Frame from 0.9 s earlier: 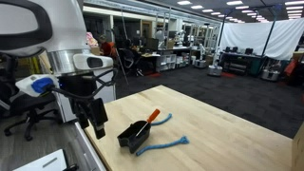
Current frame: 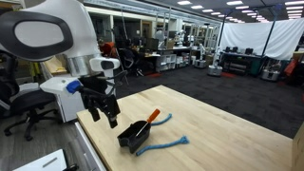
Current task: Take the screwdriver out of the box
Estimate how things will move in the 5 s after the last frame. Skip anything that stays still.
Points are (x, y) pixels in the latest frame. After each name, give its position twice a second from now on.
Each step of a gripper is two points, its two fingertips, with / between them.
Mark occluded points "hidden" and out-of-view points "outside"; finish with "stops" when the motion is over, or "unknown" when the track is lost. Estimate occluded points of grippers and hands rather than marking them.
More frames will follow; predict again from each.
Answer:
orange-handled screwdriver: (149, 122) (149, 122) (149, 122) (149, 122) (149, 122) (149, 122) (149, 122) (149, 122) (149, 121) (146, 114) (136, 106)
gripper: (115, 125)/(98, 120) (127, 121)/(112, 115) (137, 117)/(123, 111) (144, 114)/(131, 109) (144, 115)/(132, 109) (148, 119)/(136, 112) (152, 120)/(143, 112) (153, 122)/(148, 117) (153, 122)/(150, 119) (152, 114)/(149, 112) (139, 104)/(135, 103)

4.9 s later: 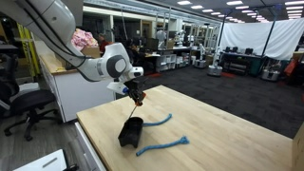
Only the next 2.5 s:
orange-handled screwdriver: (137, 105) (130, 108) (123, 110) (120, 114) (119, 116) (119, 118)
gripper: (141, 104)/(138, 103) (133, 104)/(129, 104) (128, 107)/(124, 107) (125, 114)/(121, 113) (126, 117)/(120, 115) (133, 111)/(121, 107)

